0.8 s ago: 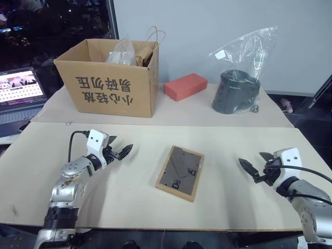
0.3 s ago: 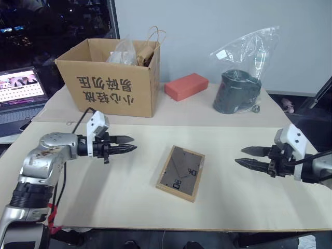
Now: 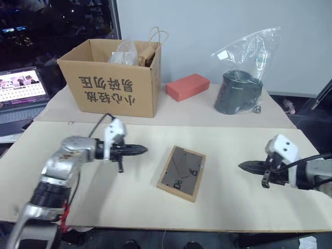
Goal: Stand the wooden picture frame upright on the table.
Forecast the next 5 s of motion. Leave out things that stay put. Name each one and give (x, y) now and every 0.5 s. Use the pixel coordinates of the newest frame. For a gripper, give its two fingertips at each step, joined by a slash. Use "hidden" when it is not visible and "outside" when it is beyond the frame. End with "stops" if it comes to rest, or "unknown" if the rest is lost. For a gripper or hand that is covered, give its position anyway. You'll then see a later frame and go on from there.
wooden picture frame: (181, 173) (177, 173) (171, 170) (171, 168) (171, 168) (171, 167) (171, 165) (164, 155) (171, 151) (171, 149) (168, 145)
left gripper: (145, 148)/(148, 150) (159, 170)/(161, 171) (137, 166)/(139, 167) (137, 167)/(139, 167) (147, 171)/(149, 171) (159, 173)/(163, 171) (163, 177)/(168, 175) (158, 173)/(163, 170) (163, 170)/(168, 167) (160, 168)/(165, 166) (156, 164)/(161, 162)
right gripper: (240, 164)/(238, 166) (201, 167)/(199, 168) (191, 163)/(189, 165) (194, 161)/(192, 163) (205, 171)/(203, 173) (199, 178)/(197, 180) (190, 176)/(188, 179) (206, 155)/(204, 156) (192, 139)/(187, 146) (178, 140)/(172, 153) (186, 140)/(179, 156)

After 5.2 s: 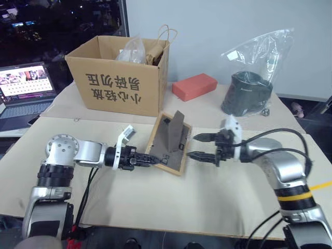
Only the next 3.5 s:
wooden picture frame: (168, 143) (174, 144) (176, 145) (178, 145) (178, 146) (185, 128) (188, 130) (186, 138)
left gripper: (156, 162)/(162, 160) (162, 165)/(169, 159) (166, 168)/(172, 163) (166, 169)/(173, 163) (166, 169)/(173, 163) (129, 147)/(138, 151) (130, 143)/(139, 147) (127, 122)/(130, 120)
right gripper: (193, 137)/(186, 154) (206, 131)/(200, 148) (201, 128)/(195, 139) (194, 132)/(193, 140) (190, 133)/(192, 140) (190, 130)/(186, 136) (189, 144)/(186, 147) (189, 152)/(186, 155)

